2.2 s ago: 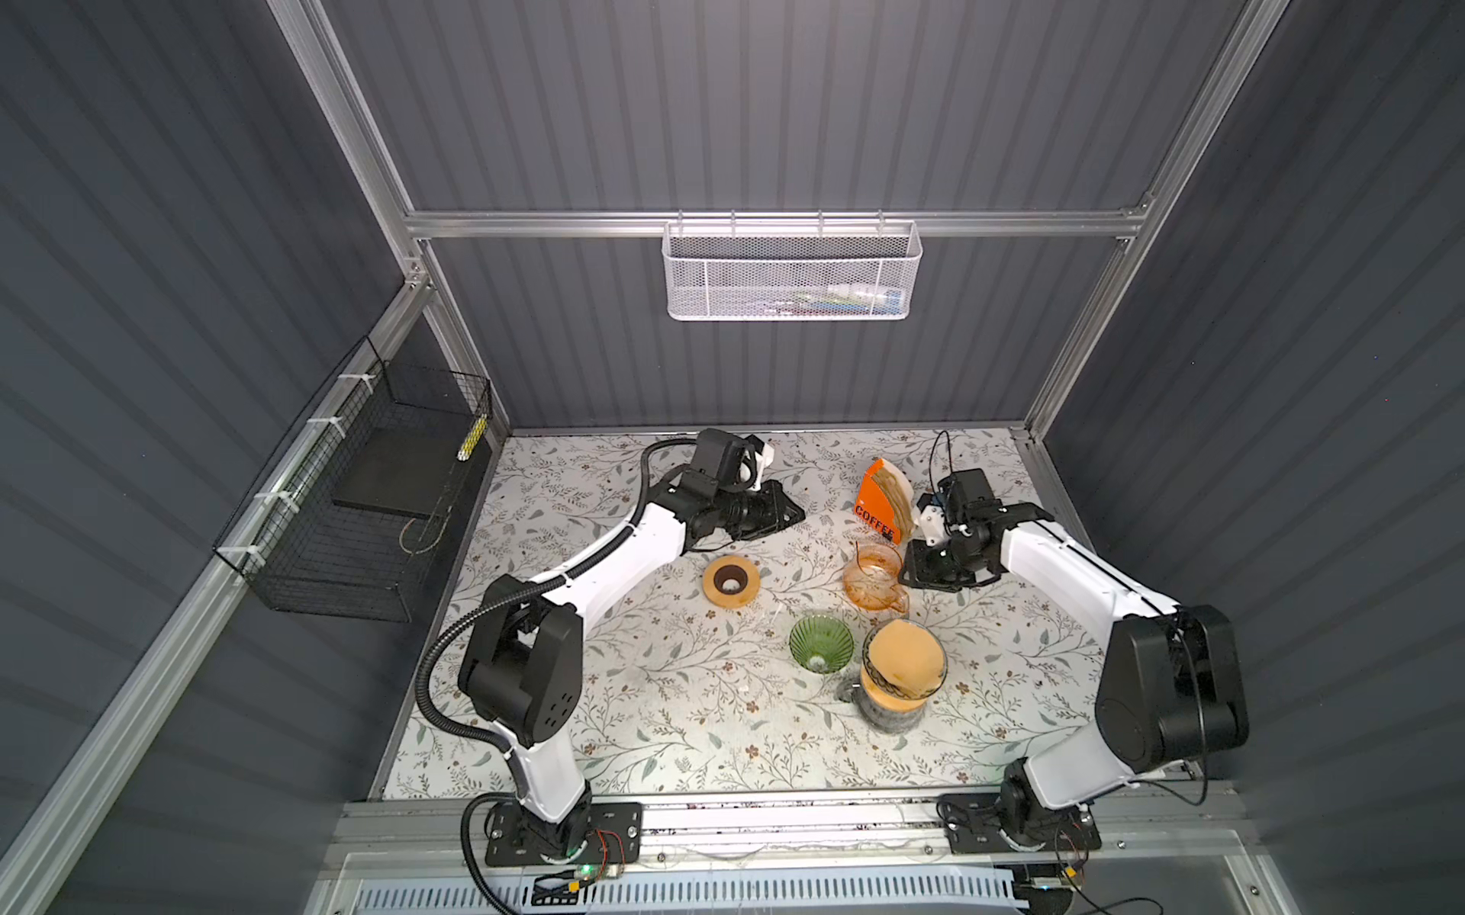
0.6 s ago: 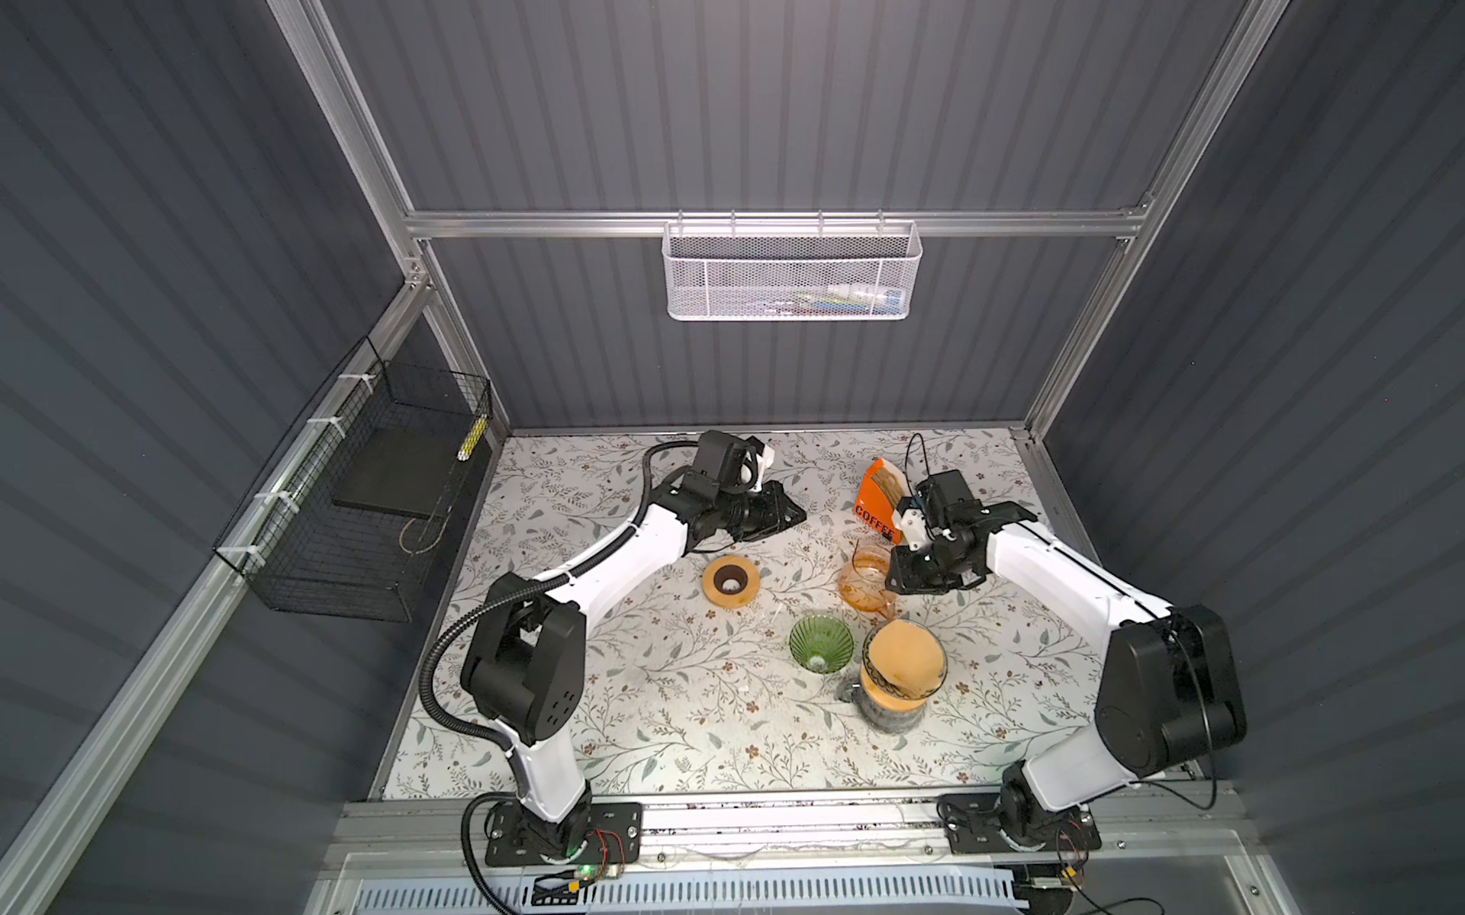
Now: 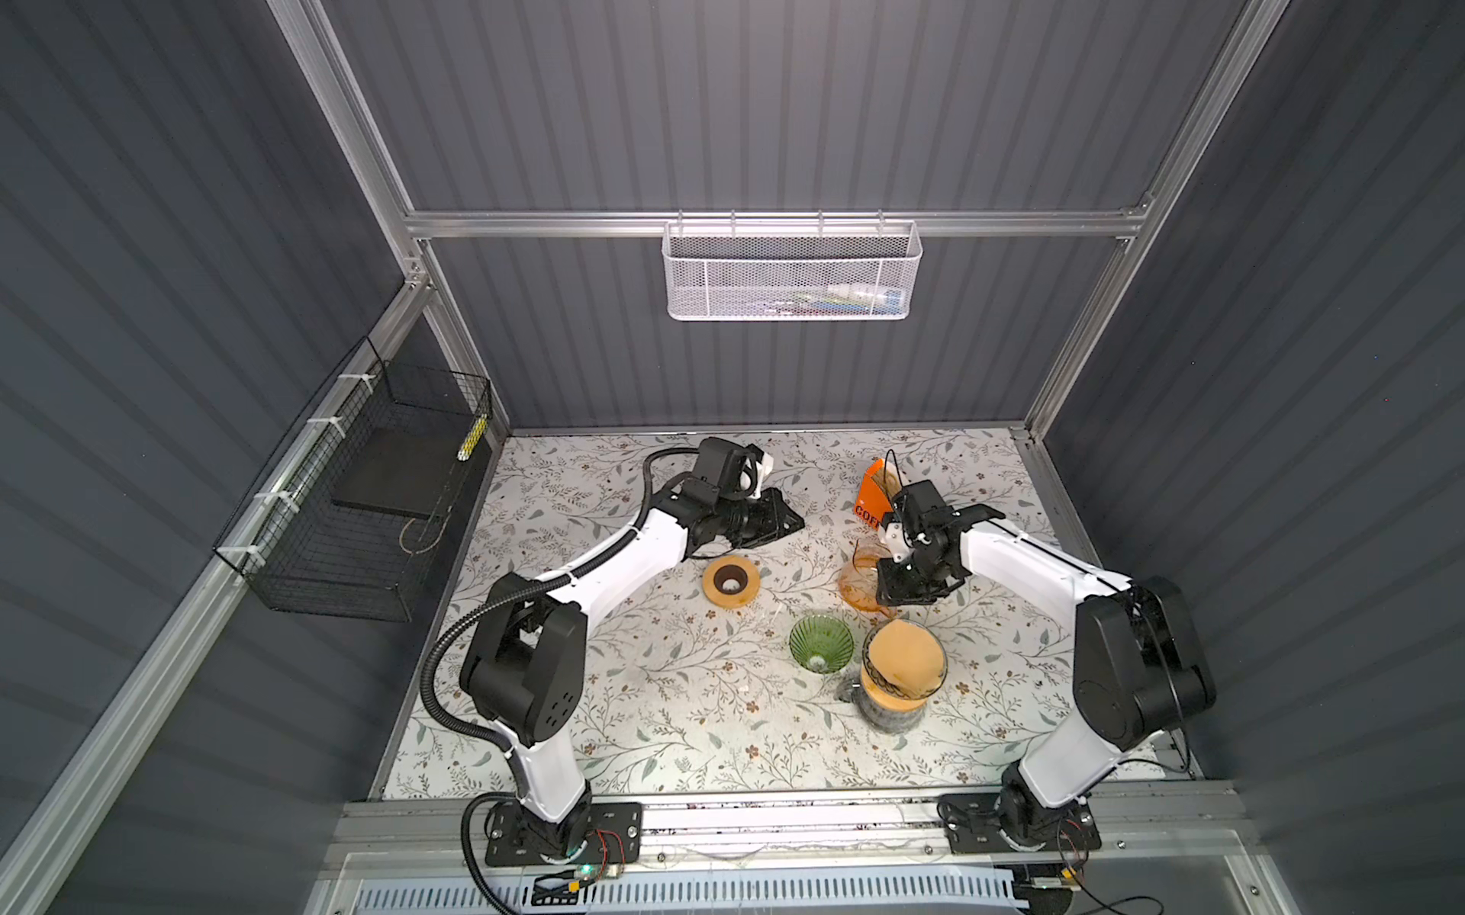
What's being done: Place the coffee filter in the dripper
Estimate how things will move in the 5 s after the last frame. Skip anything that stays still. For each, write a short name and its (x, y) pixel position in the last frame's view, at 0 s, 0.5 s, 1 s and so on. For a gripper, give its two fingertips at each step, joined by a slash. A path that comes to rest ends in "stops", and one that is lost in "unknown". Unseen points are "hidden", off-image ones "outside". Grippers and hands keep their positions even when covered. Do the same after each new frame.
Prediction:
orange glass carafe: (870, 579) (875, 575) (882, 571) (893, 564) (901, 552) (872, 521) (817, 526) (763, 578) (730, 634) (719, 675) (722, 690)
robot's left gripper: (799, 526)/(804, 524) (799, 527)/(804, 525) (798, 529)/(803, 527) (796, 527)/(801, 525) (789, 528)/(793, 526) (756, 521)/(760, 519) (690, 521)/(694, 519) (665, 514)/(668, 511) stops
robot's right gripper: (878, 597)/(895, 596) (886, 594)/(893, 593) (891, 592)/(899, 591) (903, 583)/(911, 583) (910, 577)/(918, 576) (888, 540)/(895, 539) (837, 545)/(844, 542) (787, 600)/(793, 594) (765, 661)/(770, 654) (748, 691)/(752, 684) (752, 710)/(756, 702)

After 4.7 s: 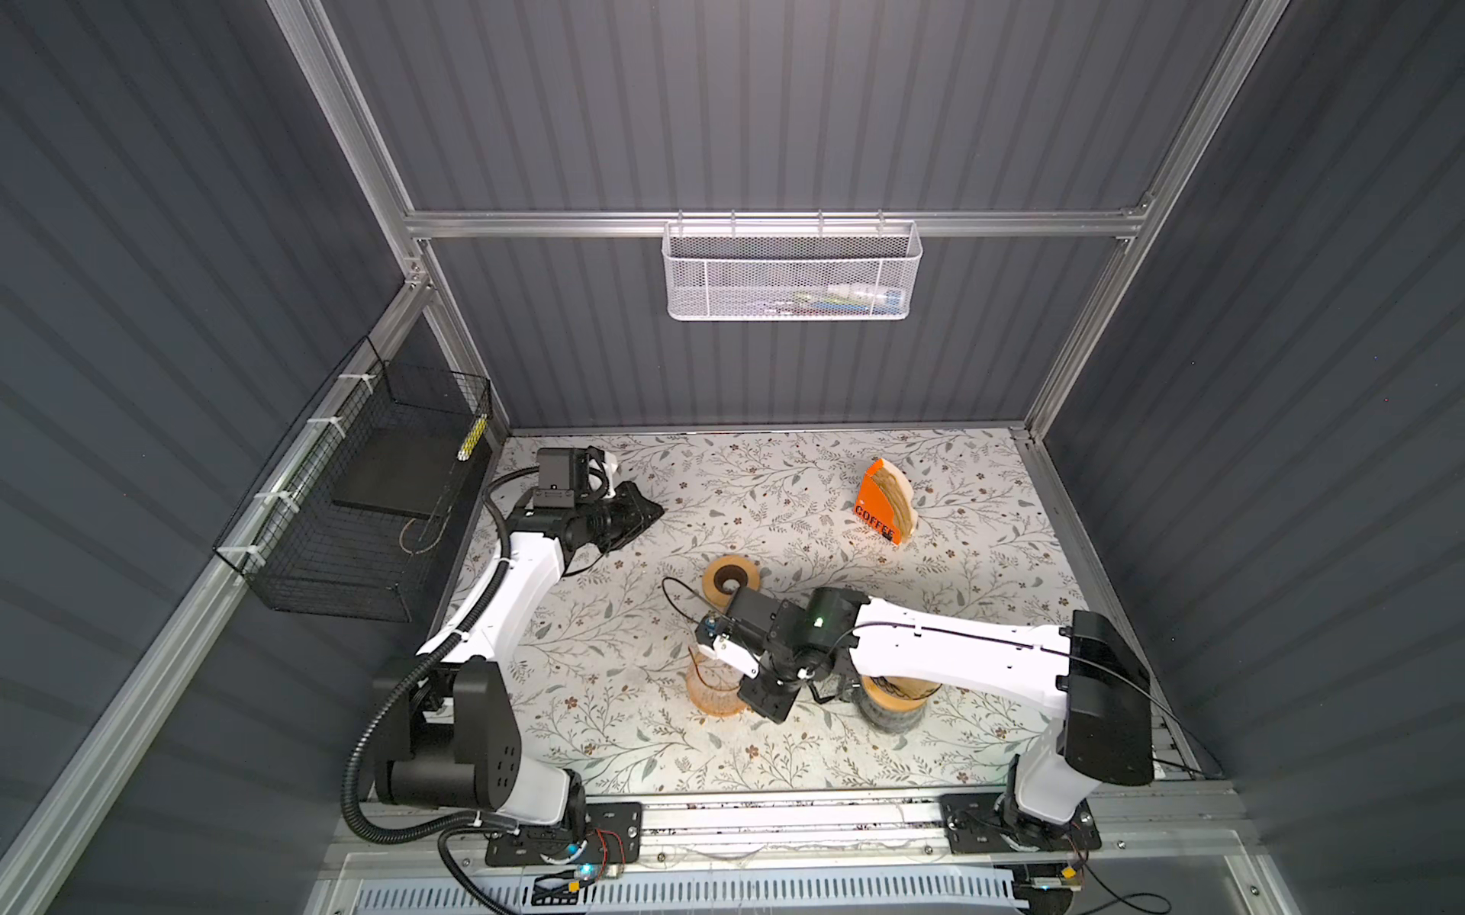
orange glass carafe: (719, 679) (723, 698) stops
robot's left gripper: (657, 513)/(661, 510) (658, 519)/(661, 516) (656, 519)/(660, 517) (657, 521)/(660, 519) (657, 521)/(660, 518) (657, 521)/(660, 518) (656, 521)/(660, 518) (656, 525)/(663, 520) (692, 529)/(709, 522) (698, 572)/(722, 566) (694, 584)/(722, 579)
robot's right gripper: (749, 696)/(753, 689) (752, 716)/(756, 708) (752, 723)/(755, 715) (752, 727)/(756, 719) (752, 725)/(756, 716) (753, 723)/(761, 703) (754, 715)/(764, 692) (748, 679)/(763, 653) (766, 571)/(788, 555) (782, 548)/(805, 535) (792, 535)/(815, 524)

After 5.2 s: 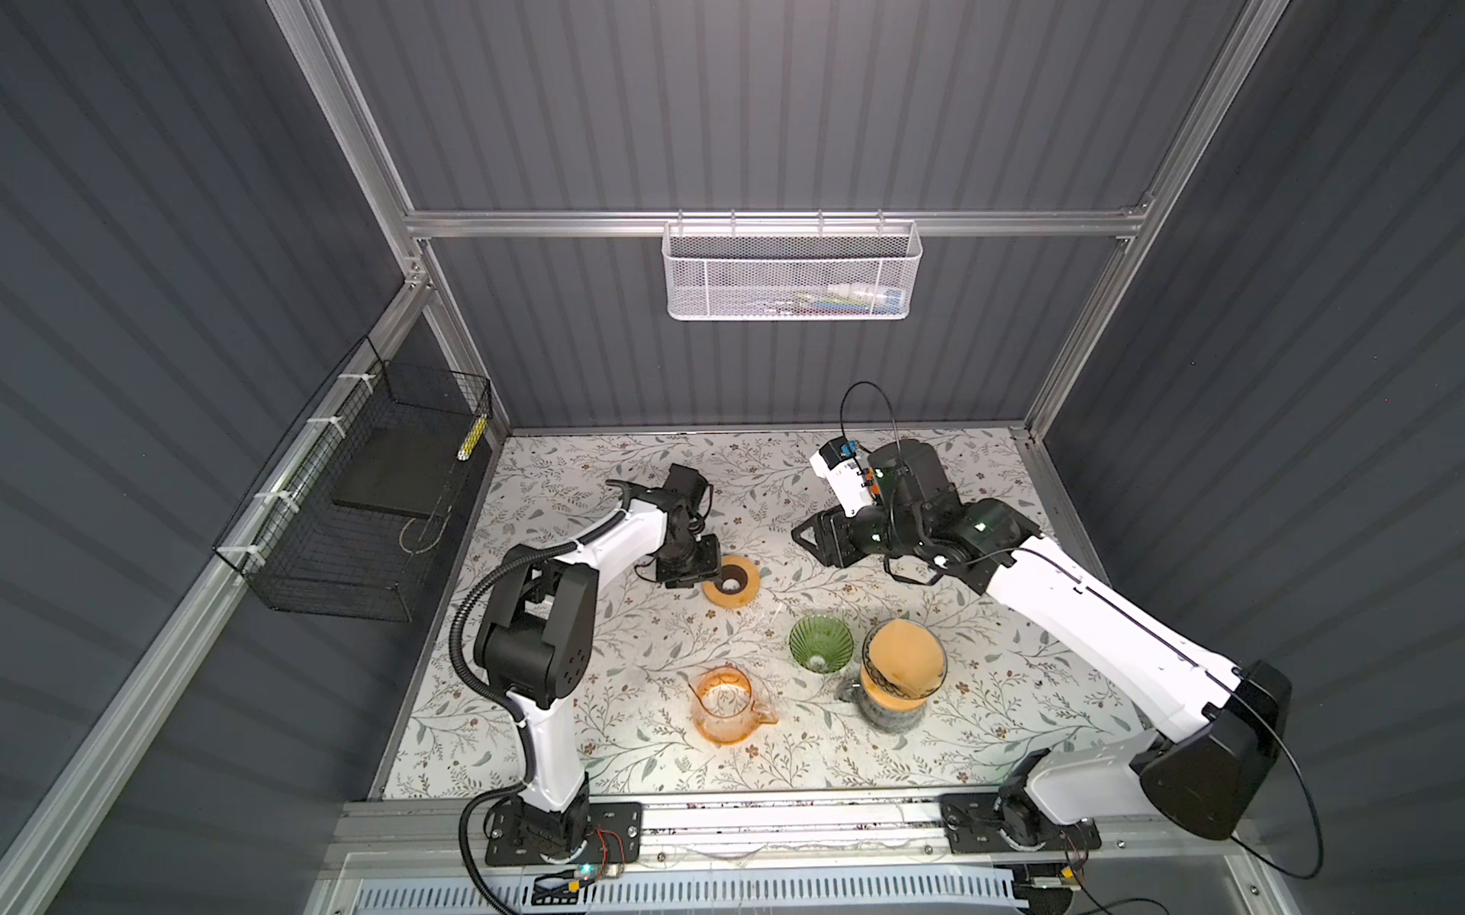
wooden dripper ring: (730, 581) (730, 581) (730, 581) (732, 581) (732, 581) (723, 547) (712, 593) (719, 648) (724, 675) (725, 681) (725, 687)
robot's left gripper: (696, 584)/(721, 580) (703, 575)/(726, 572) (705, 582)/(725, 581) (706, 584)/(725, 584) (707, 582)/(723, 582) (695, 551)/(711, 549) (675, 601)/(693, 599) (683, 648)/(701, 649) (697, 672)/(715, 674) (695, 681)/(713, 683) (694, 684)/(712, 687)
robot's right gripper: (794, 533)/(817, 522) (795, 532)/(818, 521) (796, 531)/(819, 520) (796, 532)/(819, 521) (801, 532)/(824, 520) (811, 527)/(832, 518) (836, 543)/(859, 535) (825, 552)/(848, 543) stops

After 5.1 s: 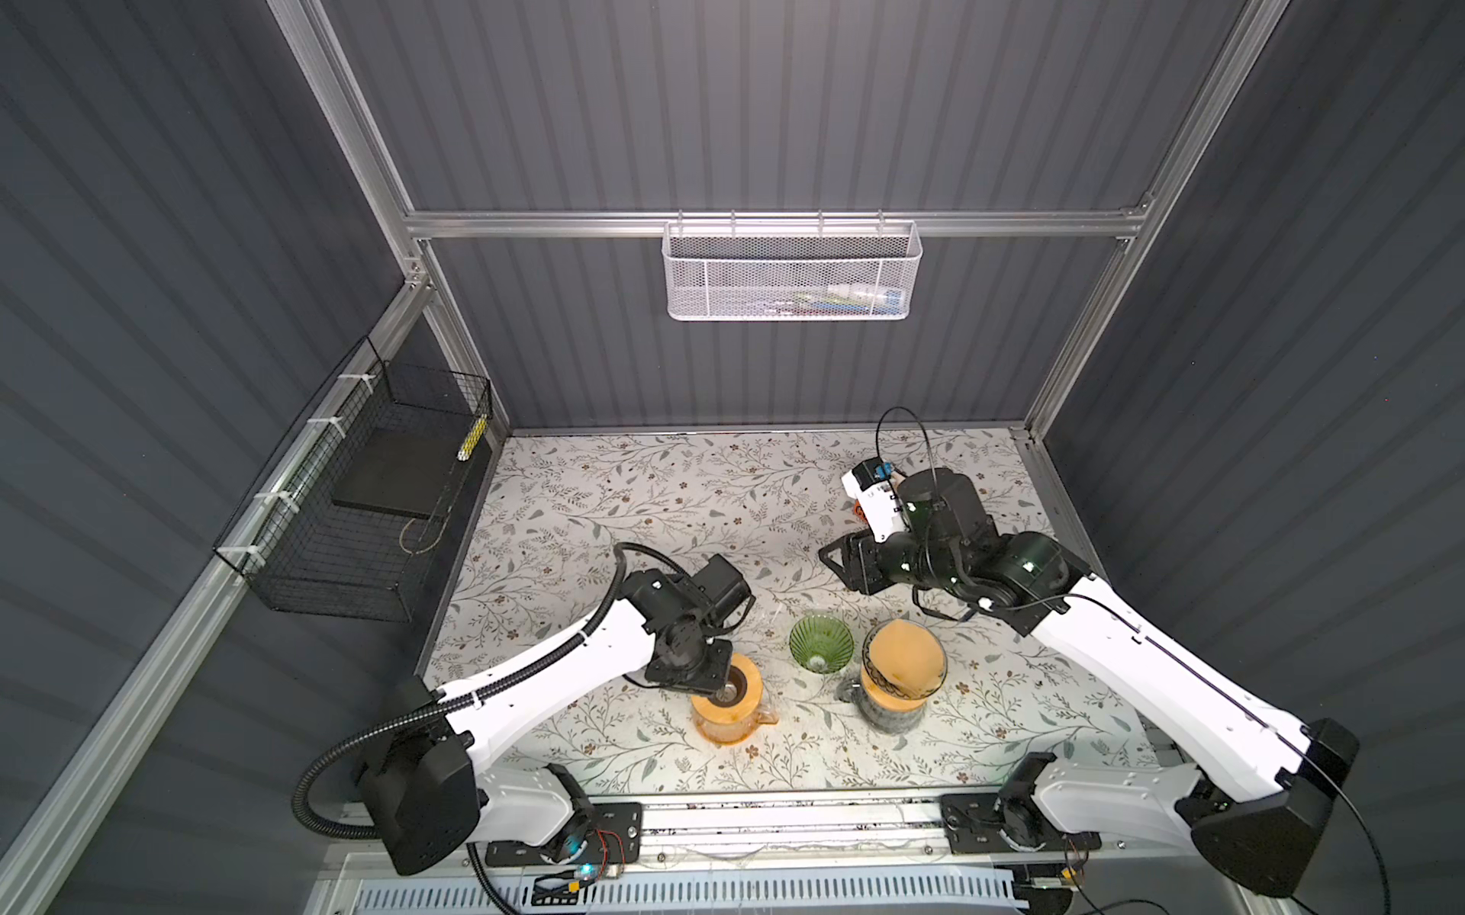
robot's left gripper: (694, 684)/(712, 687) (692, 687)/(710, 690) (693, 685)/(712, 688) (691, 684)/(712, 687) (692, 680)/(715, 684) (689, 664)/(710, 668) (726, 607)/(746, 611) (760, 579)/(787, 581) (776, 607)/(801, 609) (782, 625)/(802, 628) (790, 628)/(808, 630)
robot's right gripper: (820, 553)/(843, 544) (819, 552)/(843, 543) (819, 552)/(843, 543) (819, 552)/(842, 543) (819, 553)/(842, 544) (818, 553)/(842, 544) (827, 547)/(851, 539) (838, 549)/(867, 540) (861, 537)/(890, 531) stops

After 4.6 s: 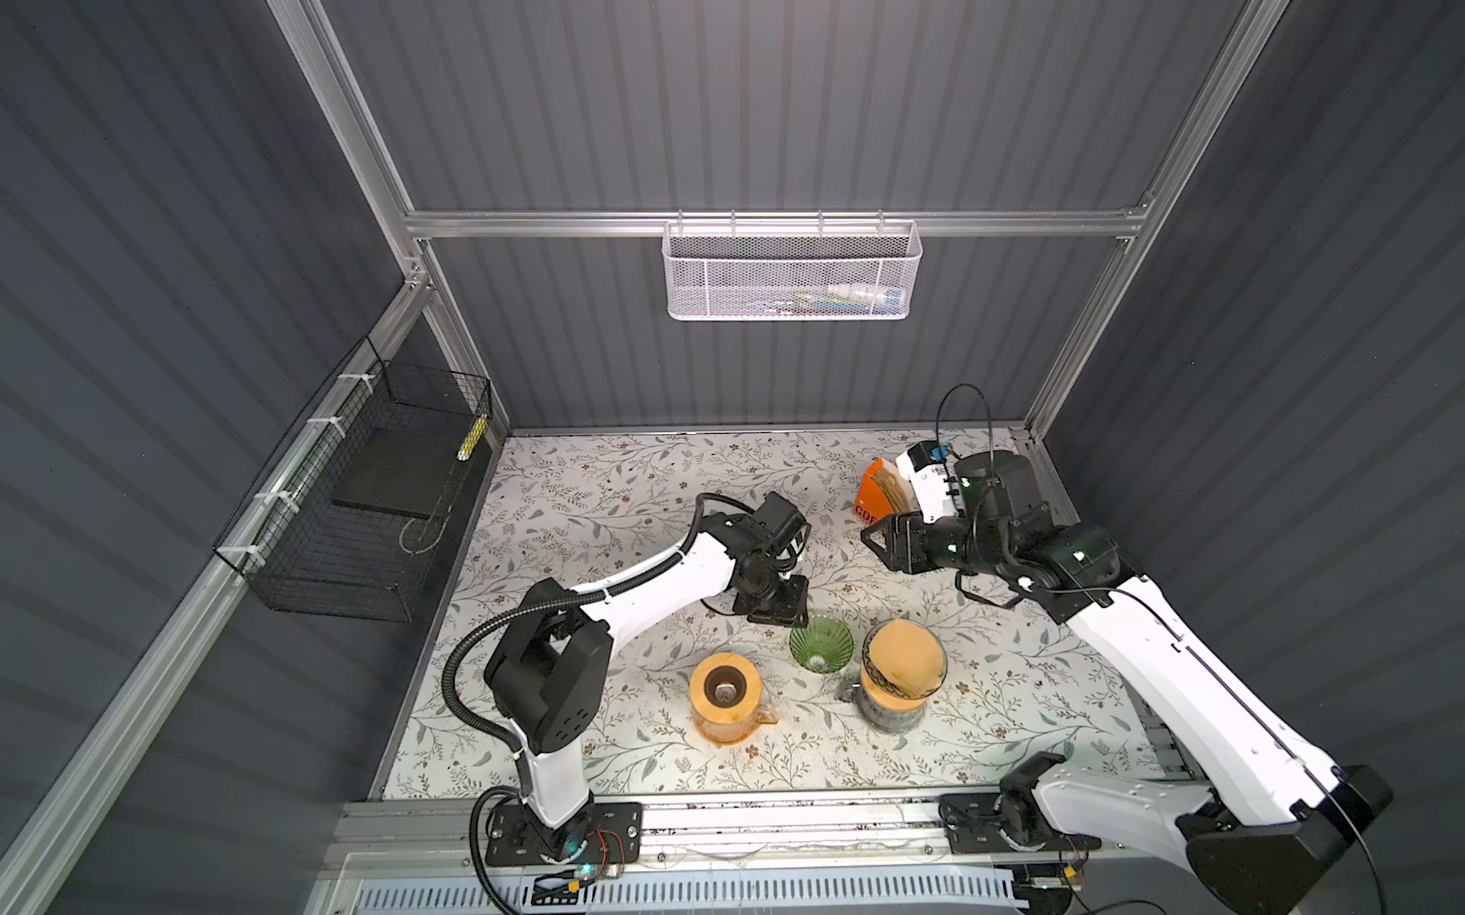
green glass dripper: (822, 643) (822, 643) (822, 643) (824, 644) (825, 643) (809, 625) (776, 585) (755, 605) (737, 640) (729, 659) (727, 666)
robot's left gripper: (786, 622)/(805, 625) (790, 629)/(808, 632) (787, 633)/(801, 636) (793, 639)/(800, 640) (801, 637)/(802, 637) (792, 625)/(792, 625) (752, 576)/(752, 576) (709, 613)/(710, 613) (702, 647)/(702, 647) (701, 661)/(701, 661) (698, 670)/(698, 669)
robot's right gripper: (862, 534)/(890, 529) (860, 537)/(888, 532) (861, 541)/(888, 536) (862, 544)/(889, 539) (869, 552)/(896, 547) (867, 556)/(893, 552) (854, 550)/(878, 545) (826, 579)/(850, 568) (788, 606)/(812, 594) (771, 622)/(795, 608) (758, 636)/(780, 623)

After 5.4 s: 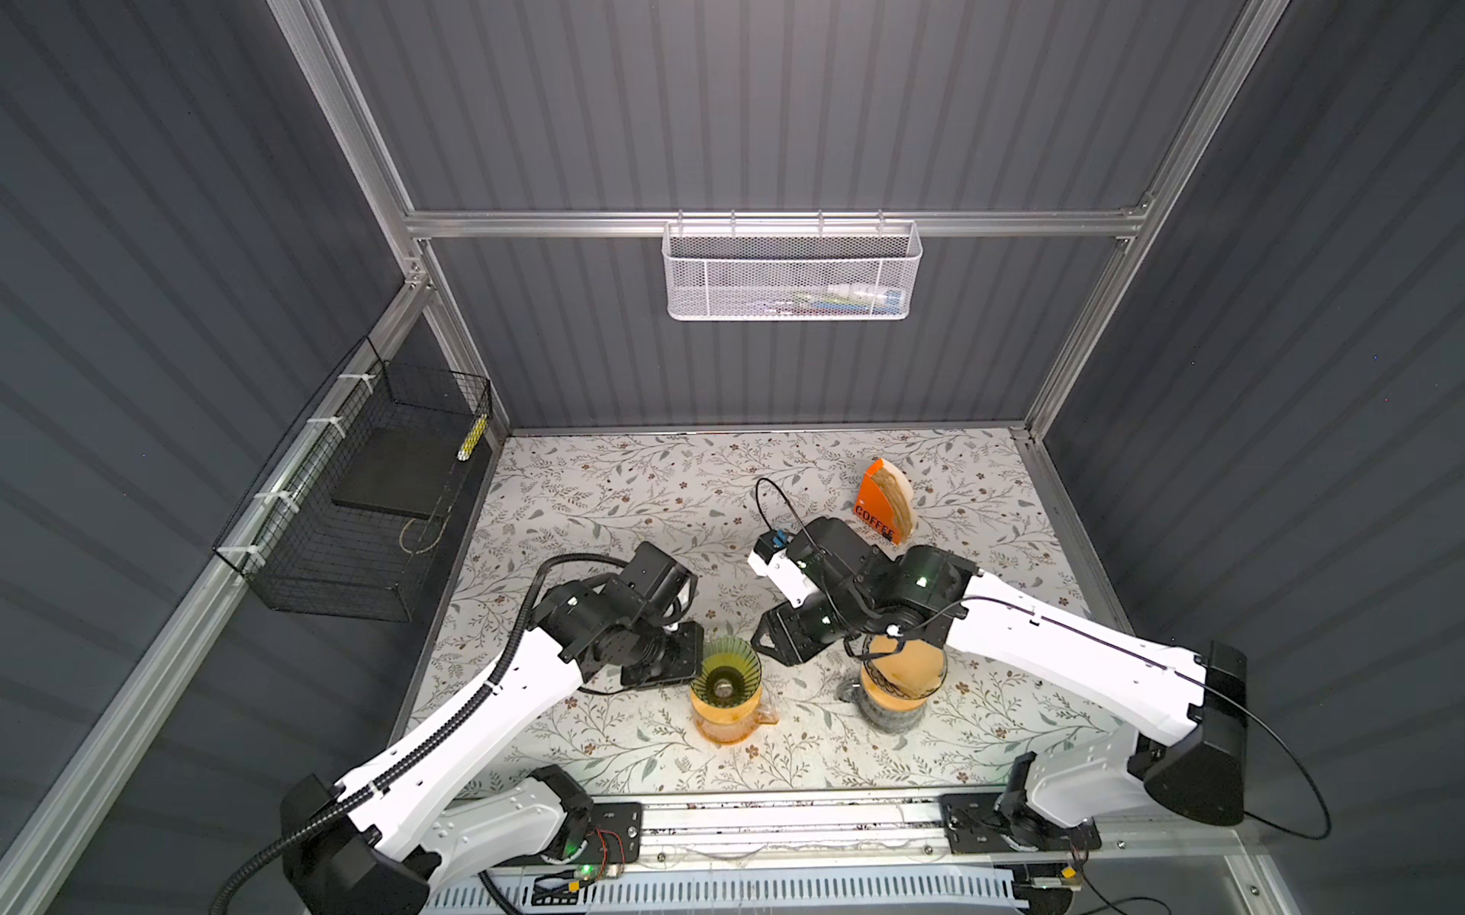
robot's right gripper: (752, 642)/(773, 629) (752, 652)/(768, 643) (749, 657)/(762, 648) (752, 660)/(758, 656) (754, 656)/(757, 654) (754, 654)/(756, 653) stops

